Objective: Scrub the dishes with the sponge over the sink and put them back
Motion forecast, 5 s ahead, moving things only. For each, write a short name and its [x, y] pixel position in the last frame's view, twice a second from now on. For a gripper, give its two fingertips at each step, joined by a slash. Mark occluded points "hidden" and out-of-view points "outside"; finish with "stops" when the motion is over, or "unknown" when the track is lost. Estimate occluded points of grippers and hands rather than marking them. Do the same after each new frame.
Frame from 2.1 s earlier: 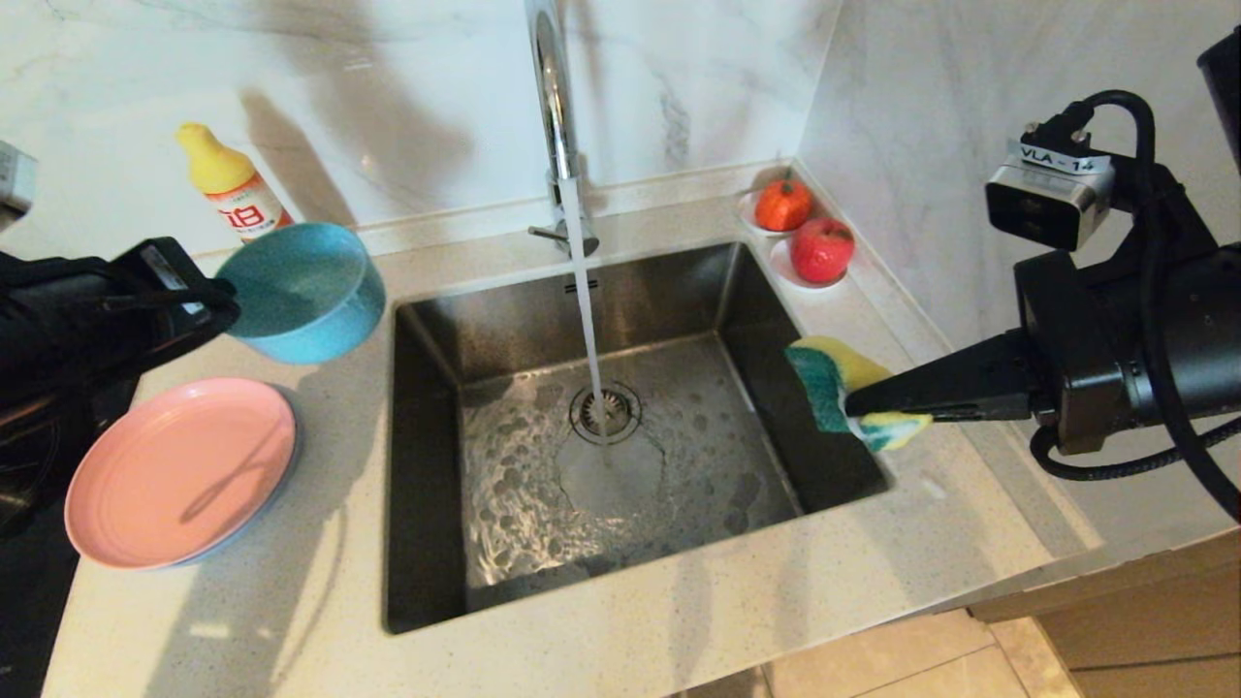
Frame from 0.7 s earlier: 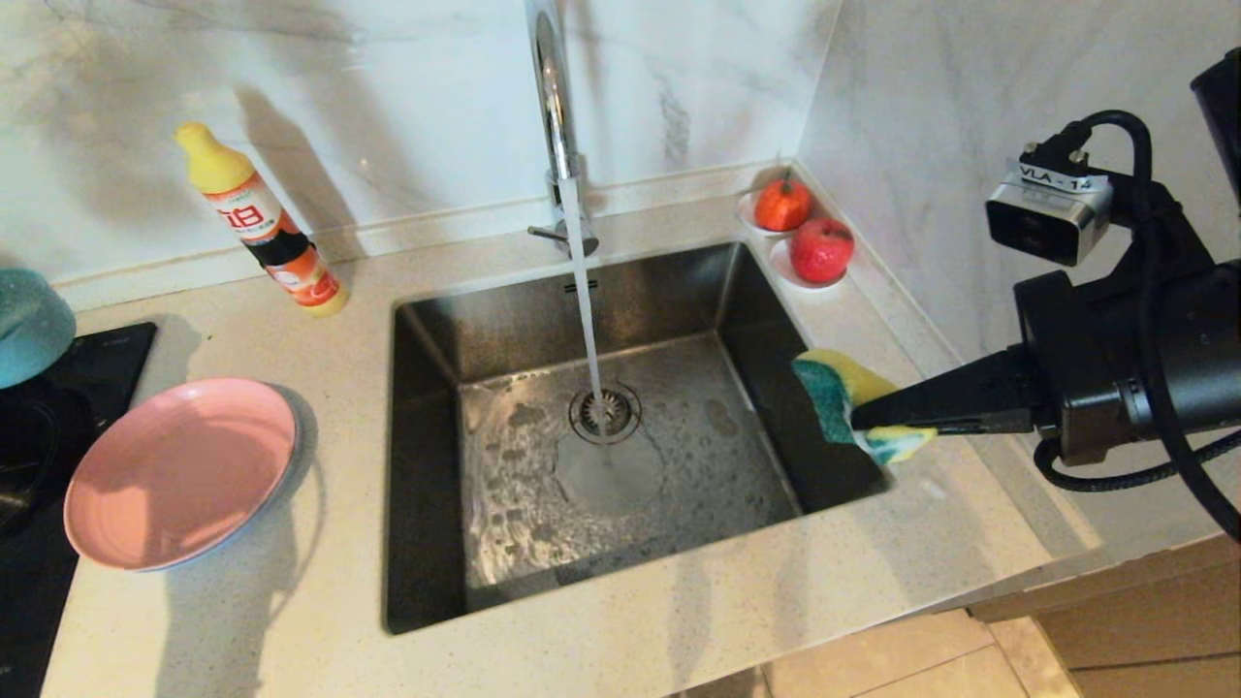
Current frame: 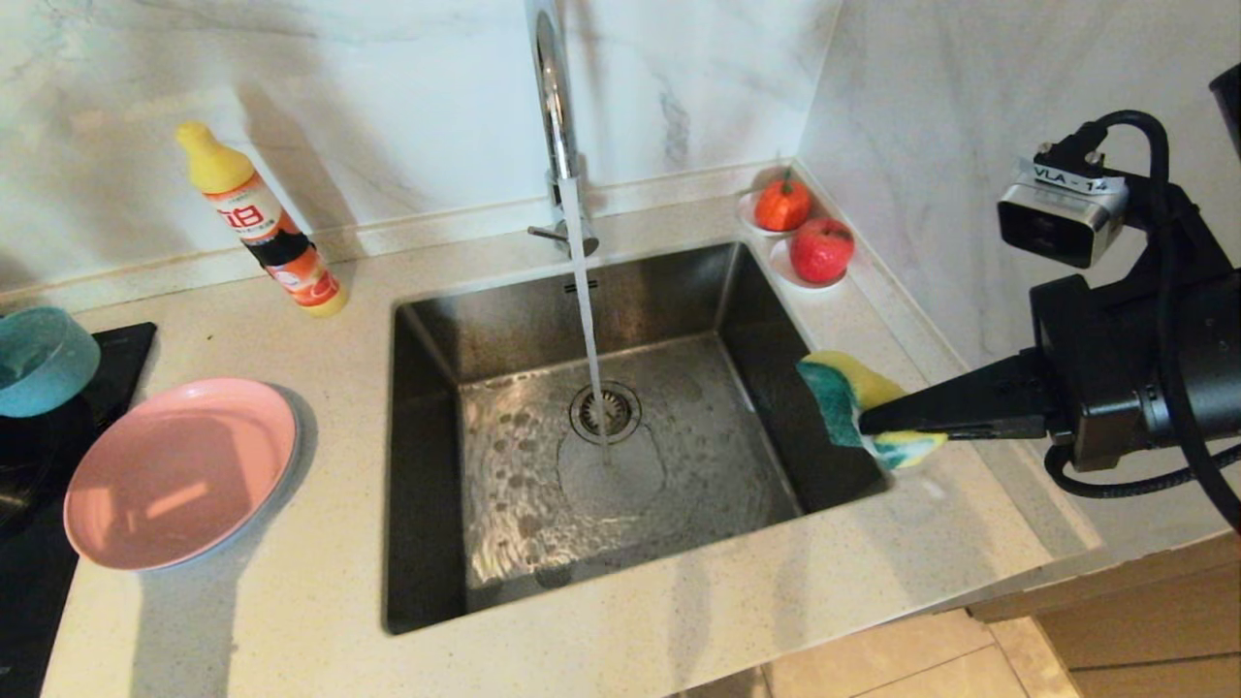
teal bowl: [31, 361] [44, 354] [62, 350] [74, 328] [73, 321] [74, 322] stops
yellow and green sponge: [869, 409] [867, 410] [863, 412] [865, 414] [869, 419] [877, 423] [884, 421] [890, 419] [902, 426] [909, 427] [915, 427]
robot's left gripper: outside outside [8, 377]/[9, 376] [29, 364]/[30, 363] [9, 336]/[10, 335] [13, 340]/[14, 339] [19, 351]/[20, 349] outside/[26, 306] [13, 317]/[63, 261] [51, 282]/[52, 281] [42, 379]/[47, 378]
robot's right gripper: [879, 420]/[880, 421] [877, 421]/[879, 422] [873, 422]/[875, 423] [876, 426]/[877, 427] [881, 436]/[882, 438] [890, 439]/[891, 440] [897, 436]/[898, 438] [904, 435]/[905, 436] [916, 442]/[917, 443] [928, 446]/[928, 447] [928, 441]/[929, 442]

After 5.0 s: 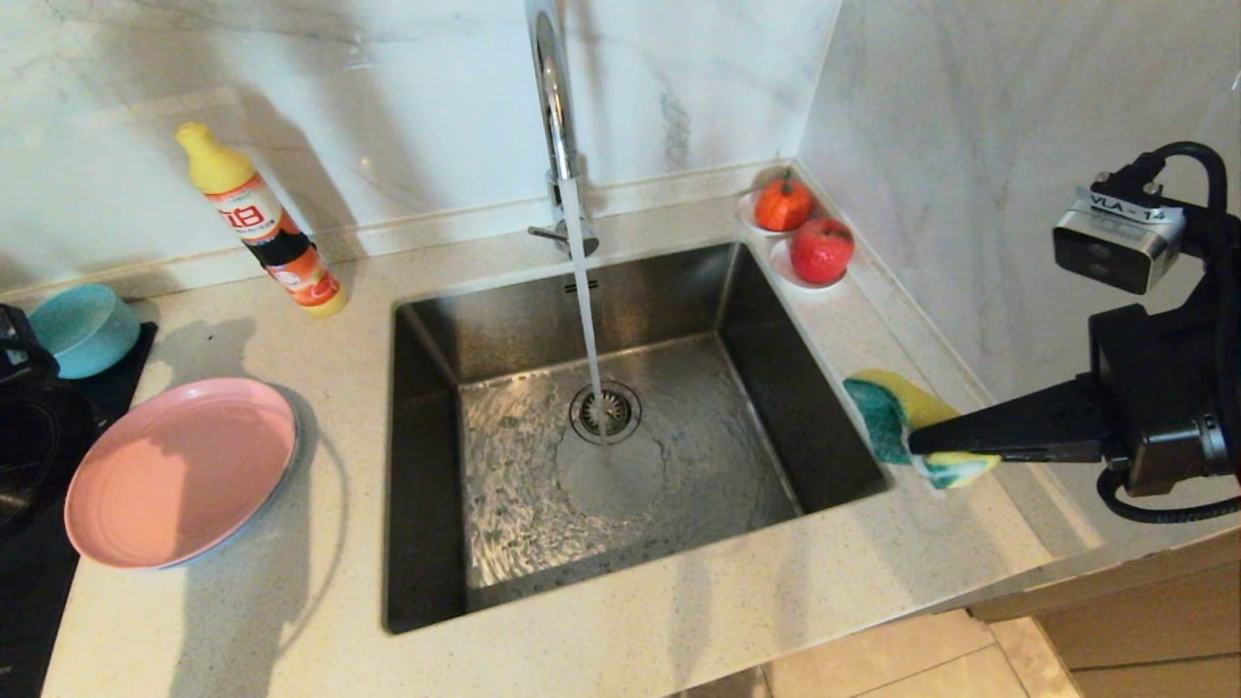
yellow and green sponge: [915, 427] [917, 441] [916, 447] [914, 453] [915, 457] [914, 456] [911, 454] [913, 451] [918, 444] stops
robot's left gripper: [42, 379]/[47, 378] [7, 460]/[89, 433] outside/[104, 470] outside/[109, 499] outside/[112, 504] outside/[112, 496] outside/[113, 487] outside/[113, 489] outside/[100, 495] [50, 522]/[53, 520] [54, 520]/[57, 518]
robot's right gripper: [928, 441]/[929, 442] [929, 457]/[930, 458] [928, 465]/[929, 466] [927, 467]/[928, 467] [929, 471]/[930, 472] [927, 473]/[928, 474] [925, 468]/[926, 469] [926, 463]/[927, 464] [931, 456]/[932, 457] stops

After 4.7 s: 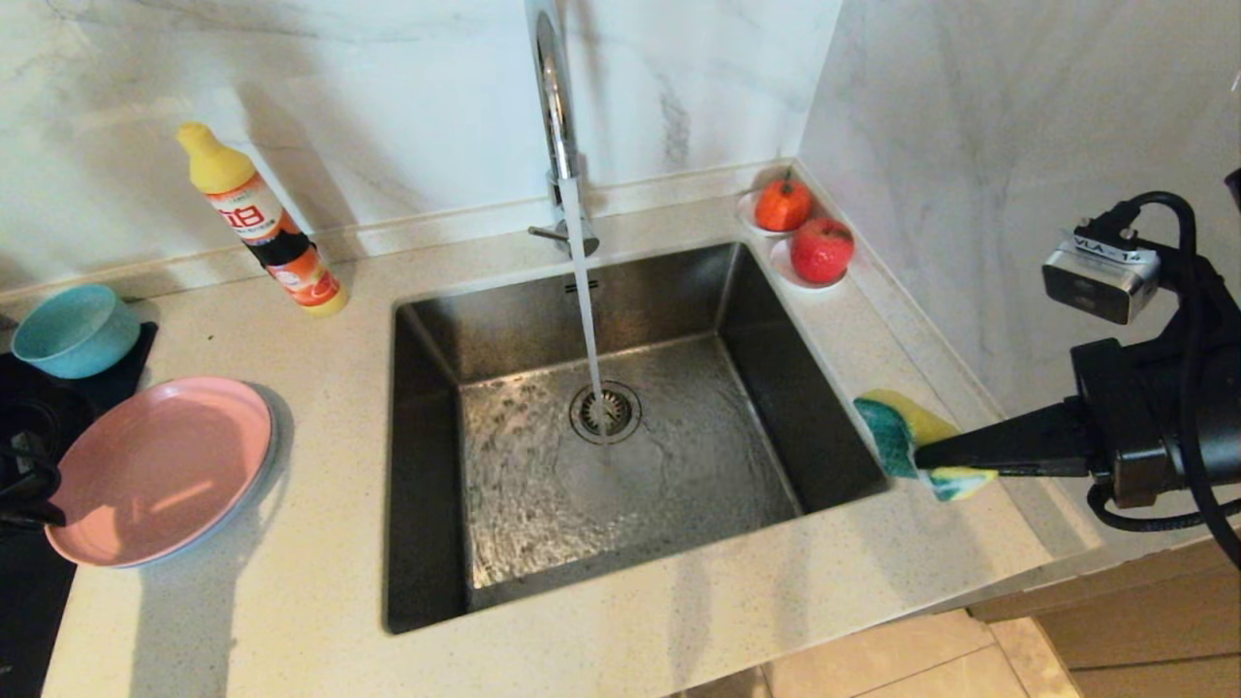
pink plate: [159, 471] [164, 459] [155, 415] [228, 401] [302, 387] [378, 374] [488, 372] [557, 375] [607, 402] [593, 440] [498, 384]
light blue plate: [167, 477] [178, 464] [196, 444] stops
robot's left gripper: [52, 523]/[56, 521] [52, 505]/[54, 504] [26, 441]/[28, 440] [10, 384]/[12, 383] [99, 359]/[100, 358] [244, 380]/[245, 379] [375, 374]/[377, 373] [464, 372]/[465, 372] [513, 394]/[514, 394] [505, 429]/[506, 428] [408, 373]/[409, 372]

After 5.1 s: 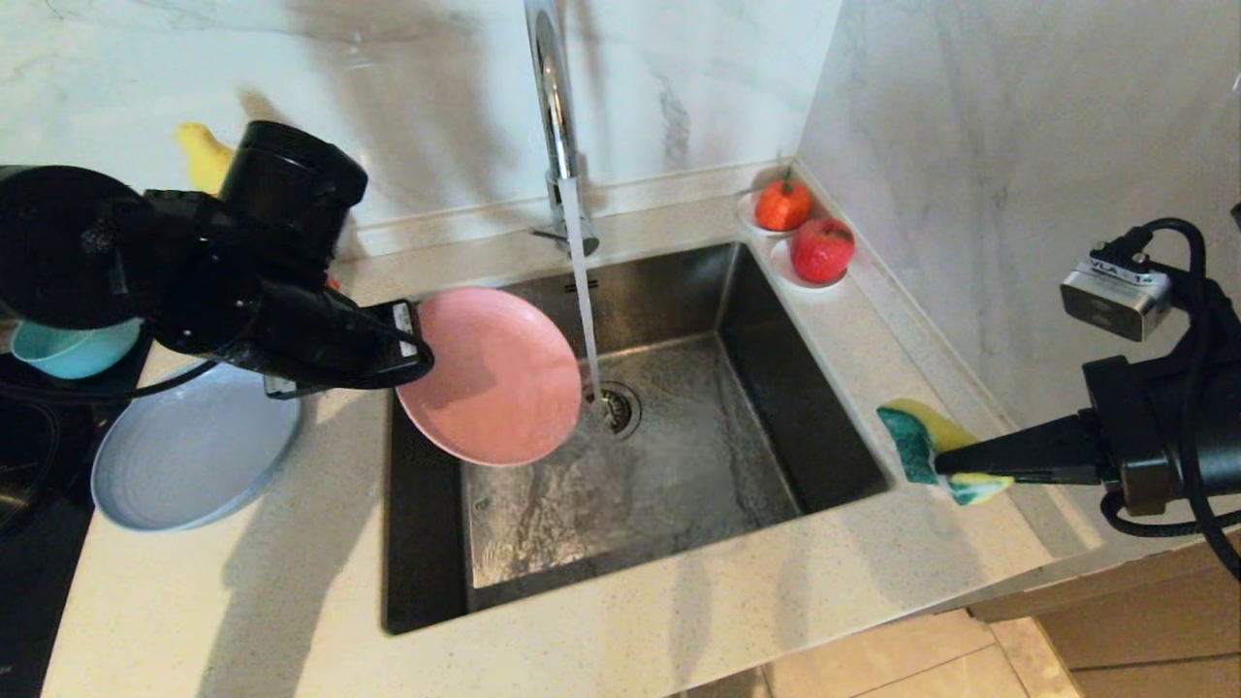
pink plate: [485, 376] [438, 327] [392, 279] [376, 272] [422, 351] [467, 429] [536, 428] [608, 380] [648, 374] [680, 382] [697, 418]
yellow and green sponge: [940, 452] [944, 455] [948, 459] [965, 448] [1009, 408] [1054, 368] [1009, 345] [892, 350] [787, 382] [716, 400] [698, 404]
robot's left gripper: [395, 365]/[396, 365] [321, 302]/[323, 302] [259, 220]/[261, 220] [238, 220]/[240, 220] [273, 291]/[275, 291] [318, 347]/[319, 348] [405, 330]/[407, 331] [487, 282]/[489, 283] [538, 267]/[540, 268] [573, 291]/[574, 292] [596, 317]/[598, 317]
robot's right gripper: [953, 464]/[954, 465] [963, 471]/[964, 472] [961, 478]/[962, 478] [969, 469]/[970, 470] [1009, 412]/[1009, 413] [1093, 375]/[1092, 377] [1094, 359]/[1092, 361] [887, 352]/[887, 354] [761, 398]/[762, 399] [714, 406]/[716, 406] [677, 391]/[679, 391]

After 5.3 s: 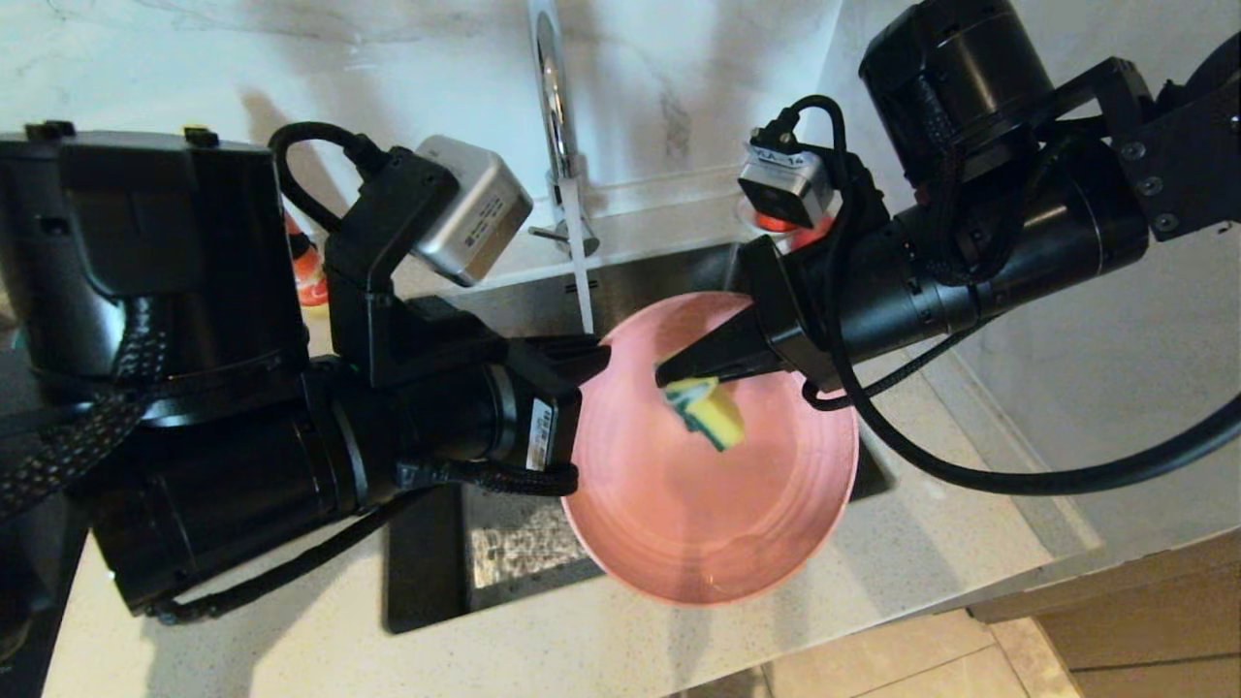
pink plate: [708, 448] [704, 469] [684, 435] [677, 404] [686, 374] [689, 352] [682, 366] [682, 381] [674, 359] [669, 325] [691, 331]
yellow and green sponge: [698, 401] [716, 360] [747, 328] [764, 311] [725, 344] [647, 398] [641, 390] [675, 344] [725, 333] [738, 364] [694, 379]
robot's left gripper: [602, 347]/[603, 348] [597, 362]/[598, 364] [566, 337]/[568, 337] [555, 306]/[557, 306] [563, 264]/[565, 264] [561, 257]/[562, 257] [551, 272]/[552, 272] [550, 284]/[552, 285] [538, 268]/[540, 268] [531, 227]/[532, 227] [554, 217]/[555, 217]
robot's right gripper: [672, 370]/[673, 371] [695, 331]/[697, 333] [757, 293]/[759, 295] [794, 280]/[795, 282] [739, 349]/[740, 351] [631, 415]/[633, 416] [643, 385]/[645, 386] [697, 322]/[699, 323] [753, 308]/[754, 310] [763, 350]/[764, 351] [708, 373]/[709, 374]

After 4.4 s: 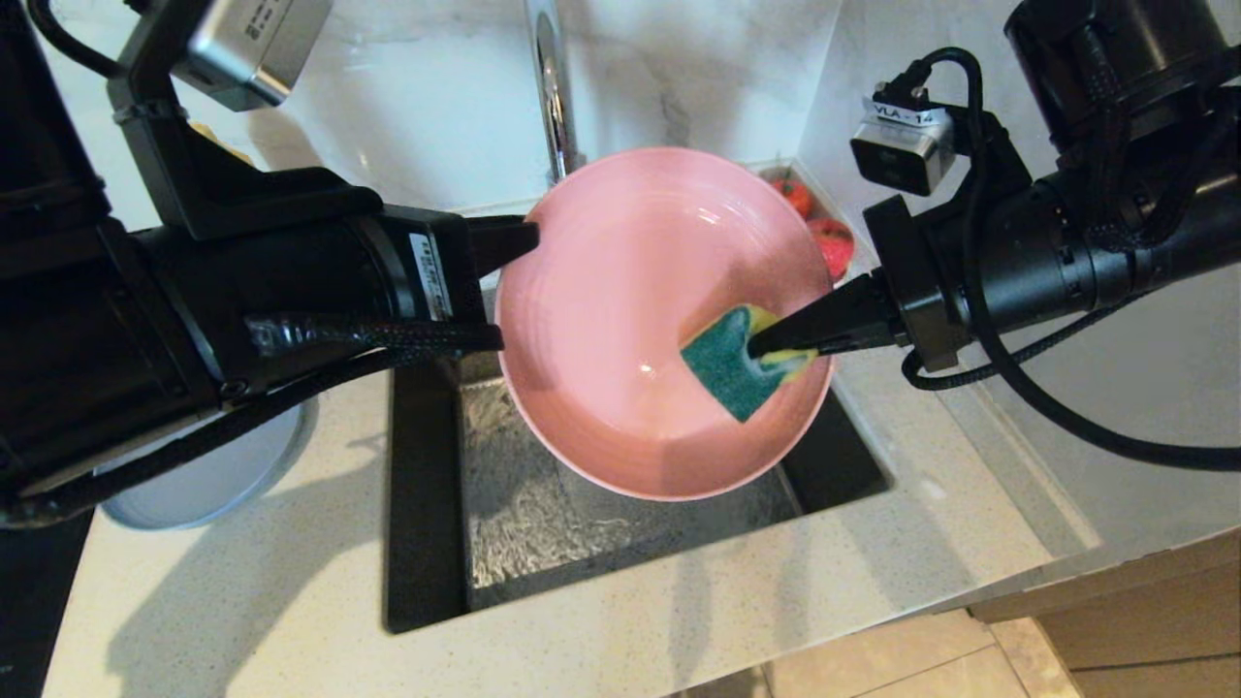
pink plate: [665, 324] [687, 330] [705, 343] [699, 385] [675, 366] [662, 389] [650, 413] [629, 428] [584, 405] [572, 384] [592, 370]
yellow and green sponge: [747, 361] [703, 376] [668, 382] [701, 338] [761, 333] [813, 288] [866, 242] [912, 207] [922, 236] [917, 292] [916, 329]
robot's left gripper: [528, 227]/[530, 228] [547, 214]/[549, 214] [580, 249]/[581, 250] [576, 297]/[578, 297] [544, 250]/[545, 250] [534, 246]/[535, 246] [545, 303]/[547, 303] [526, 377]/[527, 377] [485, 369]/[486, 369] [473, 366]/[473, 365] [506, 353]/[507, 352]
robot's right gripper: [765, 343]/[767, 344] [720, 372]/[721, 373] [681, 363]/[683, 364] [724, 305]/[725, 306] [774, 333]/[776, 334] [782, 372]/[783, 373] [866, 236]/[867, 238] [939, 200]/[939, 202] [945, 229]/[945, 231] [935, 291]/[936, 292] [932, 333]/[933, 334]

